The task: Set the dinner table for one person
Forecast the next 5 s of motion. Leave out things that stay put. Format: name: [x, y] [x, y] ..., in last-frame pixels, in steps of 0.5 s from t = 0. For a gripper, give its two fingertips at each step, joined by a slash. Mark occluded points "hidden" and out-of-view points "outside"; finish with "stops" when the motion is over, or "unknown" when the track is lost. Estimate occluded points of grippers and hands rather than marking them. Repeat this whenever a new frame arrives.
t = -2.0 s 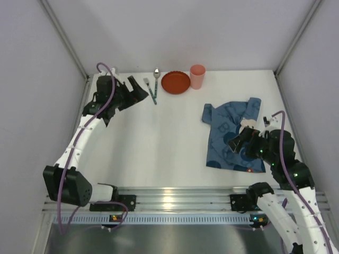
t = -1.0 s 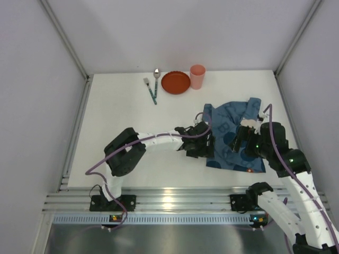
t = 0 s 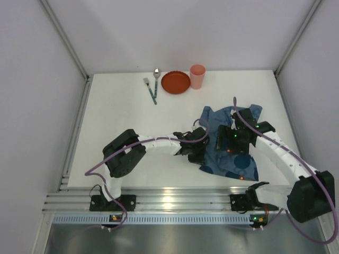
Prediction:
blue patterned placemat: [230, 141] [227, 143] [225, 144] [224, 144] [212, 135] [193, 111] [189, 146] [189, 150] [189, 149] [190, 142] [188, 142]
robot's left gripper: [204, 164]/[204, 164] [197, 163]/[197, 163] [194, 163]/[194, 163] [193, 162]/[193, 162] [174, 146]/[174, 146] [136, 117]/[136, 117] [130, 169]/[132, 167] [122, 144]/[135, 133] [140, 139]/[146, 134] [142, 134]/[147, 131] [141, 129]/[145, 127]
robot's right gripper: [215, 150]/[232, 153] [201, 149]/[214, 149] [200, 150]/[207, 149] [206, 146]/[206, 146] [230, 104]/[230, 104] [245, 119]/[245, 119] [236, 159]/[248, 168] [235, 133]/[242, 138] [224, 138]/[224, 138] [222, 126]/[222, 126] [224, 129]/[224, 129]

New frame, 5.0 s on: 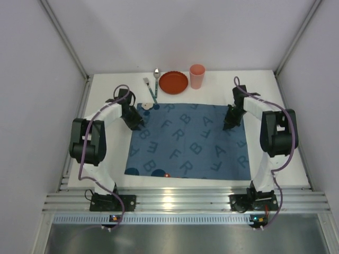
green-handled fork: [150, 91] [150, 91] [150, 91] [150, 91] [147, 90] [150, 106] [154, 126] [155, 133] [156, 137] stops
robot's left gripper: [141, 129]/[145, 127] [136, 107]/[147, 99] [147, 97]/[155, 90] [147, 96]/[155, 93] [146, 98]/[147, 98] [133, 90]/[134, 90] [153, 125]/[154, 125] [153, 140]/[154, 140] [149, 112]/[161, 112] [150, 93]/[158, 92] [154, 94]/[159, 93]
robot's right gripper: [224, 128]/[224, 128] [216, 118]/[227, 123] [219, 129]/[230, 134] [223, 136]/[234, 141] [225, 141]/[236, 145] [225, 142]/[235, 145] [224, 146]/[234, 149] [225, 150]/[234, 153] [224, 151]/[233, 154] [226, 147]/[235, 151] [224, 141]/[234, 145]

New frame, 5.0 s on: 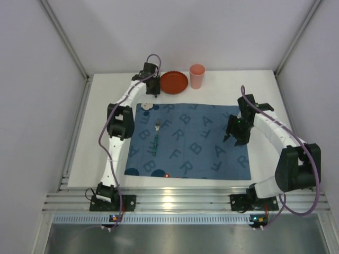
green-handled spoon: [156, 83] [155, 83] [150, 80] [191, 88] hidden [226, 146] stops
red plate: [173, 83] [173, 83] [173, 83] [173, 83] [173, 83] [173, 83] [173, 83] [173, 82] [176, 81] [176, 84] [180, 100]
robot's left gripper: [154, 94]/[159, 93] [152, 94]/[153, 94] [150, 91]/[150, 91] [198, 114]/[199, 114] [223, 150]/[224, 150] [221, 157]/[232, 156] [176, 110]/[186, 104] [157, 87]/[163, 82] [164, 87]/[165, 85] [165, 92]/[165, 92] [158, 93]/[158, 93]
robot's right gripper: [224, 141]/[234, 145] [225, 140]/[234, 143] [223, 125]/[232, 129] [230, 121]/[240, 128] [241, 136]/[253, 141] [240, 136]/[252, 141] [240, 129]/[252, 135] [235, 121]/[247, 128] [233, 116]/[244, 123] [210, 57]/[216, 65] [197, 71]/[203, 76]

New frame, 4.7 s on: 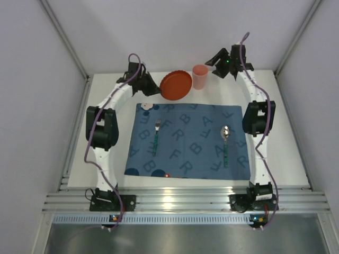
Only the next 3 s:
red plate: [176, 85] [183, 114] [186, 129] [188, 139] stops
pink cup: [200, 77] [198, 78] [206, 80] [214, 89] [221, 112] stops
robot's left gripper: [162, 91]/[162, 91] [166, 111]/[166, 111] [173, 130]/[173, 130] [164, 133]/[180, 135] [161, 123]/[177, 123] [154, 123]/[171, 121] [146, 123]/[163, 121]
robot's right gripper: [205, 63]/[211, 71] [202, 77]/[205, 80] [210, 82]/[210, 83] [229, 83]/[229, 83] [229, 112]/[230, 112] [221, 109]/[237, 114] [259, 112]/[281, 121]

